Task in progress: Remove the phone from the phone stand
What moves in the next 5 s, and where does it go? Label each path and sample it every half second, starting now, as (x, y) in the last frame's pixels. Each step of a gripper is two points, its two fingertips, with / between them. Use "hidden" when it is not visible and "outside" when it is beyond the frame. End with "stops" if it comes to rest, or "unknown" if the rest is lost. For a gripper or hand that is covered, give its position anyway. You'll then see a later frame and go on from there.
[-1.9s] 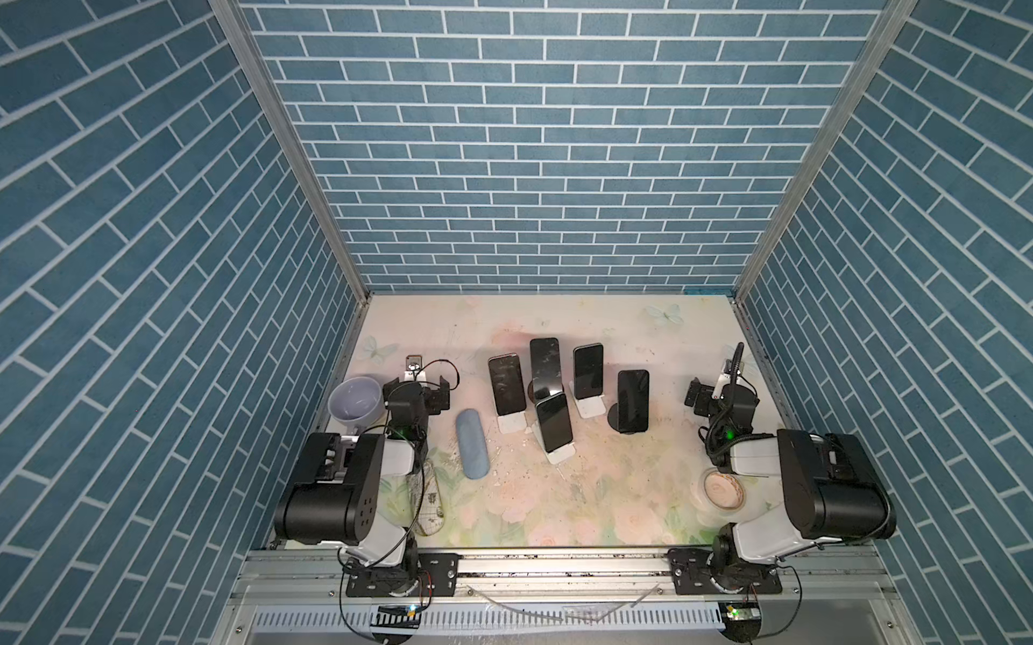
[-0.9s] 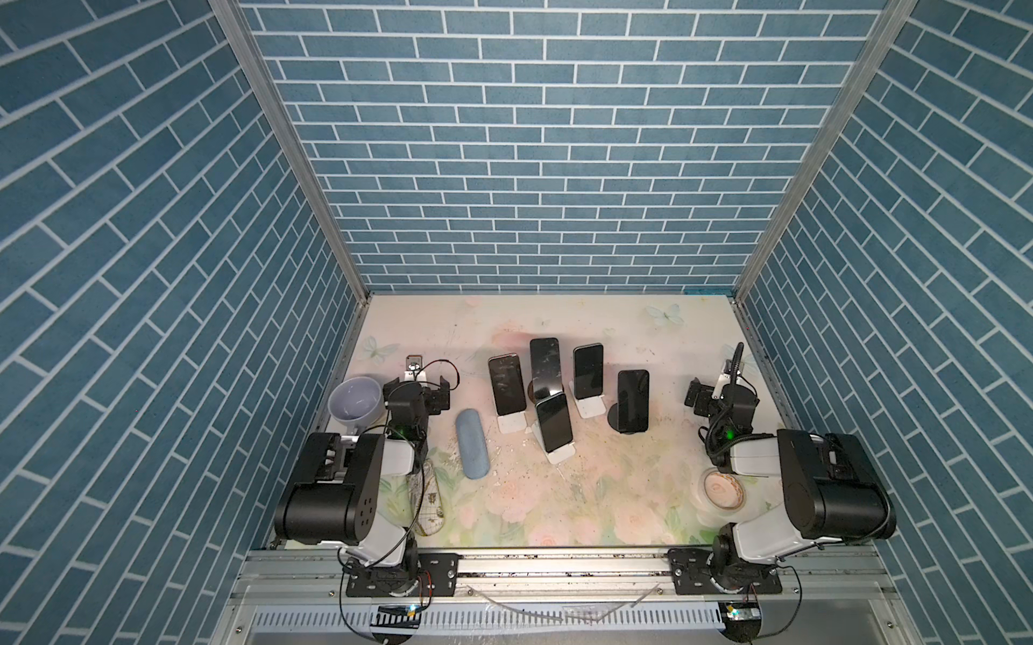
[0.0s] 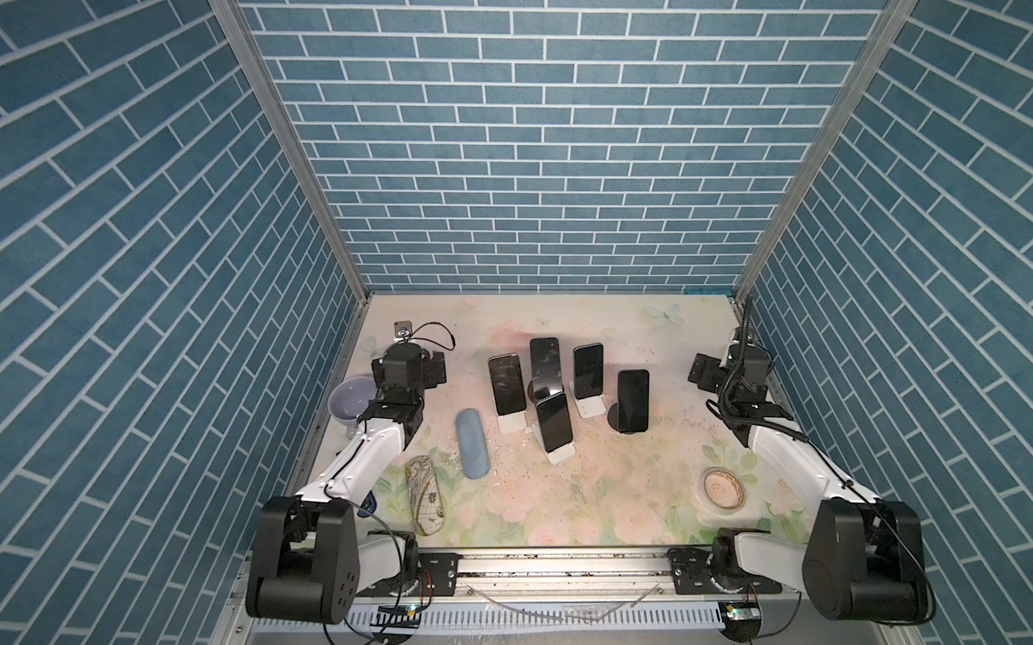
black smartphone: (633, 400) (633, 400) (633, 400) (633, 400) (633, 400) (633, 400) (633, 399) (633, 399) (632, 389) (645, 373) (675, 374)
robot's left gripper: (390, 358)/(434, 354) (414, 366)/(460, 363) (446, 368)/(491, 371) (462, 366)/(506, 371) (463, 364)/(507, 369) stops
robot's right gripper: (698, 359)/(737, 369) (677, 369)/(719, 379) (641, 390)/(681, 394) (619, 397)/(659, 396) (619, 396)/(660, 393) (614, 395)/(653, 392) (612, 391)/(646, 388) (616, 385)/(645, 384) (613, 383)/(643, 381) (622, 352)/(653, 352) (667, 347)/(700, 351)

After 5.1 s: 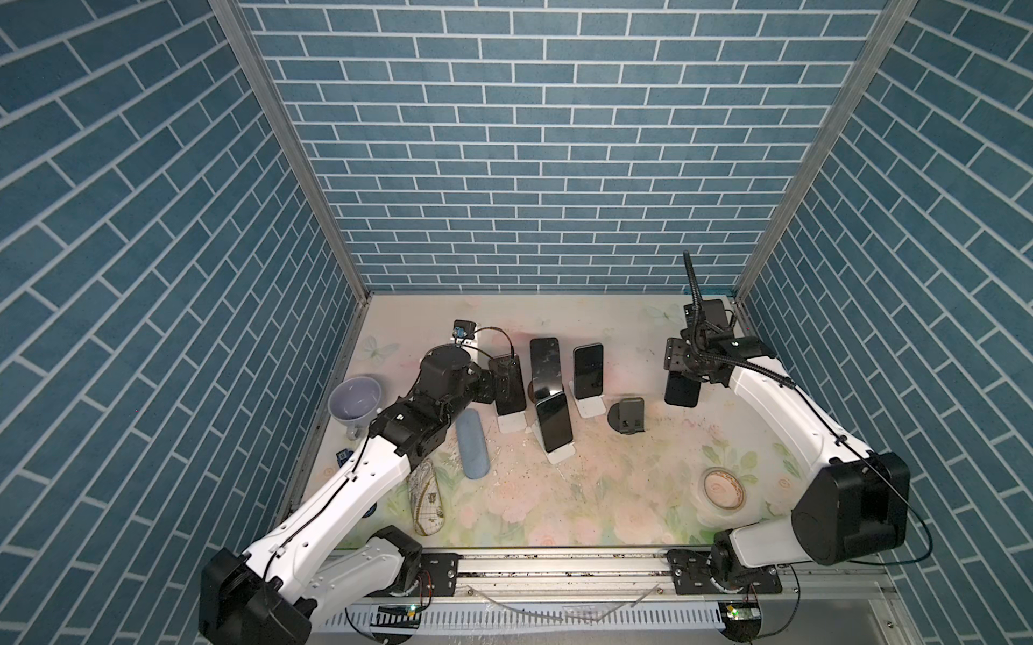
black smartphone: (684, 377) (675, 388) (663, 393) (661, 393) (660, 393) (656, 392) stops
robot's right gripper: (670, 355)/(702, 359) (658, 381)/(686, 382) (649, 377)/(676, 378) (646, 380)/(672, 381) (643, 380)/(669, 380) (639, 380)/(665, 379) (637, 379)/(664, 377) (634, 379)/(662, 378) (630, 379)/(658, 378) (632, 366)/(663, 366) (624, 377)/(658, 375)

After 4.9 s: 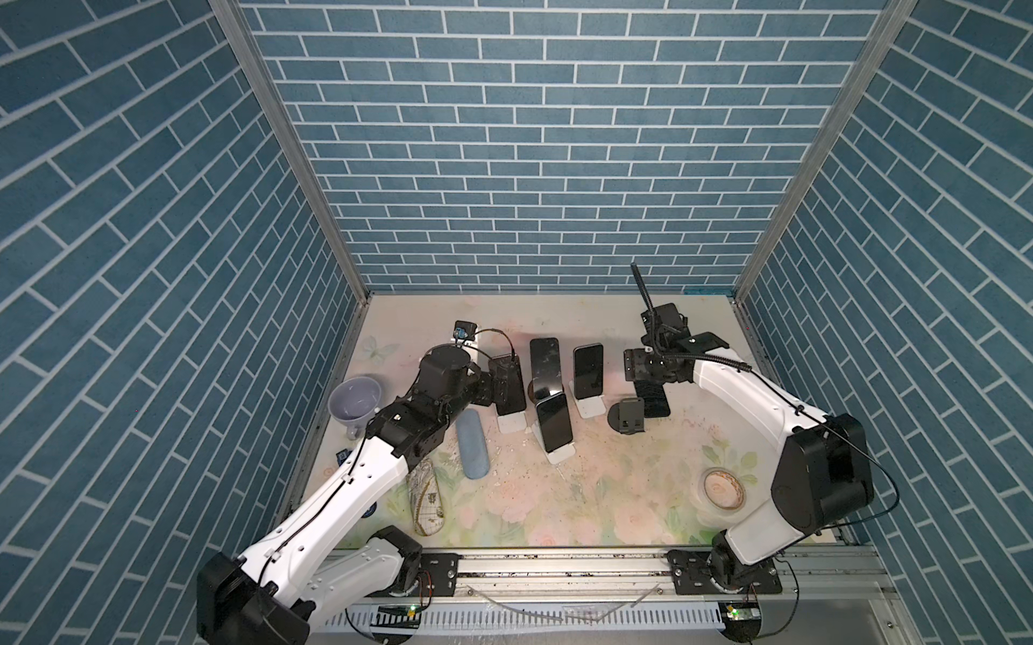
dark round-base phone stand: (626, 414) (626, 414) (625, 414) (624, 411) (643, 389) (680, 367) (682, 373) (684, 379) (684, 381) hidden hidden
robot's left gripper: (465, 360)/(508, 367) (467, 360)/(510, 367) (468, 361)/(511, 366) (467, 361)/(511, 366) (466, 360)/(510, 365) (464, 363)/(508, 368) (462, 364)/(506, 368) (460, 366)/(504, 370) (457, 373)/(501, 375) (472, 383)/(515, 387) (479, 371)/(522, 378)
robot's right gripper: (627, 368)/(661, 367) (619, 400)/(653, 399) (611, 408)/(640, 406) (614, 409)/(637, 408) (636, 381)/(660, 381) (676, 360)/(700, 365) (678, 370)/(701, 376) (674, 370)/(705, 379) (676, 352)/(711, 363) (637, 375)/(672, 377) (619, 394)/(651, 392)

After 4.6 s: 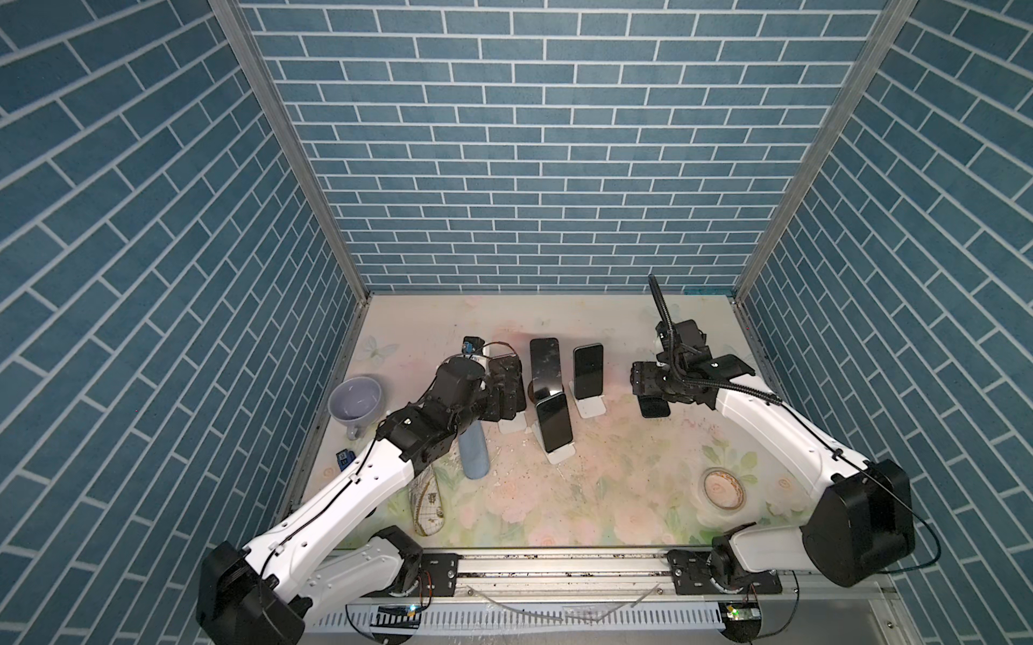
black smartphone with light edge: (587, 371) (587, 371) (587, 371) (587, 371) (587, 371) (591, 367) (594, 363) (626, 381) (663, 437) (667, 455) (668, 464)
robot's right gripper: (632, 379)/(666, 380) (614, 395)/(647, 392) (590, 393)/(622, 387) (572, 376)/(606, 368) (570, 373)/(602, 366) (572, 371)/(599, 365) (578, 362)/(606, 355) (612, 381)/(641, 373) (645, 431)/(676, 427) (651, 449)/(682, 447) (651, 466)/(682, 465)

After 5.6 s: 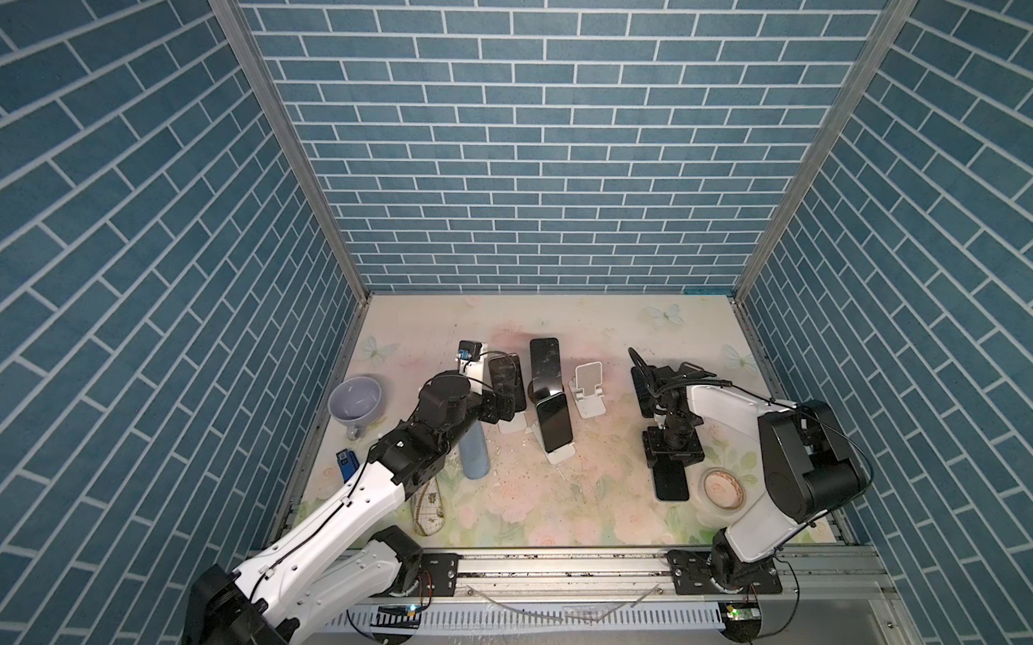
white phone stand: (589, 390) (589, 390) (589, 390) (589, 390) (589, 390) (589, 390) (589, 390) (592, 385) (601, 372) (656, 368) (698, 410)
robot's right gripper: (650, 466)/(681, 466) (649, 465)/(682, 467) (647, 459)/(681, 461) (635, 417)/(668, 419) (595, 374)/(626, 372) (576, 365)/(608, 361) (567, 367)/(595, 363) (572, 369)/(596, 365) (584, 348)/(609, 345) (648, 330)/(677, 333) (692, 385)/(723, 393)

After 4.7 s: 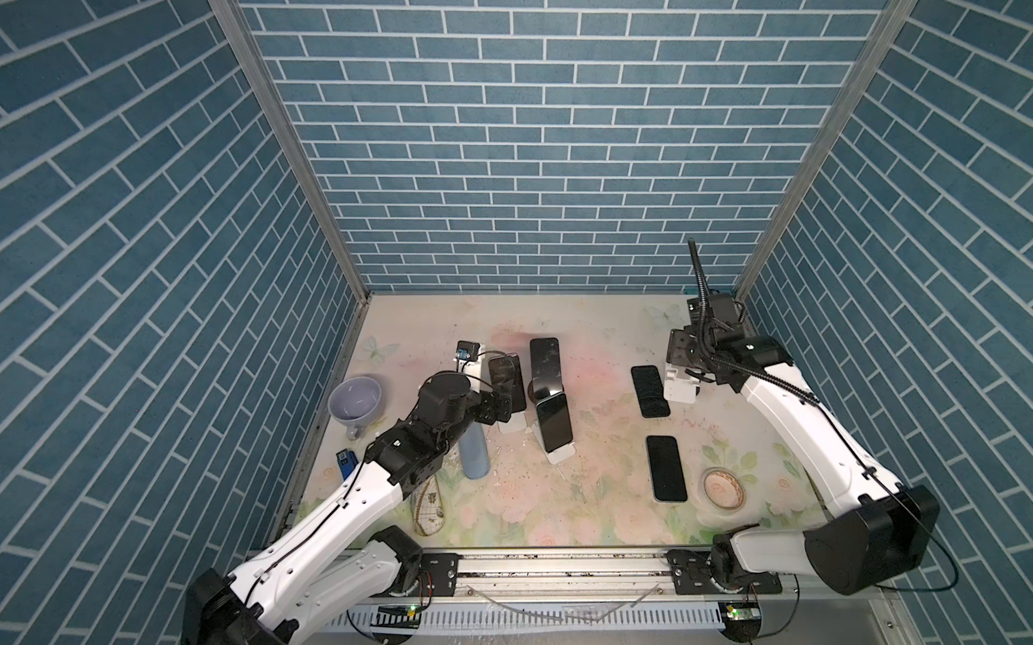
white phone stand: (683, 374) (709, 434) stops
robot's left gripper: (471, 373)/(514, 382) (472, 371)/(515, 382) (472, 372)/(515, 382) (471, 374)/(514, 384) (467, 374)/(511, 382) (463, 375)/(508, 379) (466, 378)/(511, 381) (472, 378)/(516, 382) (482, 379)/(524, 386) (495, 386)/(534, 401) (499, 394)/(533, 409)
robot's right gripper: (672, 345)/(702, 349) (700, 400)/(730, 409) (702, 402)/(730, 414) (700, 401)/(728, 413) (695, 400)/(733, 417) (701, 395)/(743, 414) (691, 385)/(733, 399) (632, 383)/(670, 383) (591, 391)/(626, 381) (556, 415)/(589, 396) (541, 421)/(575, 401)

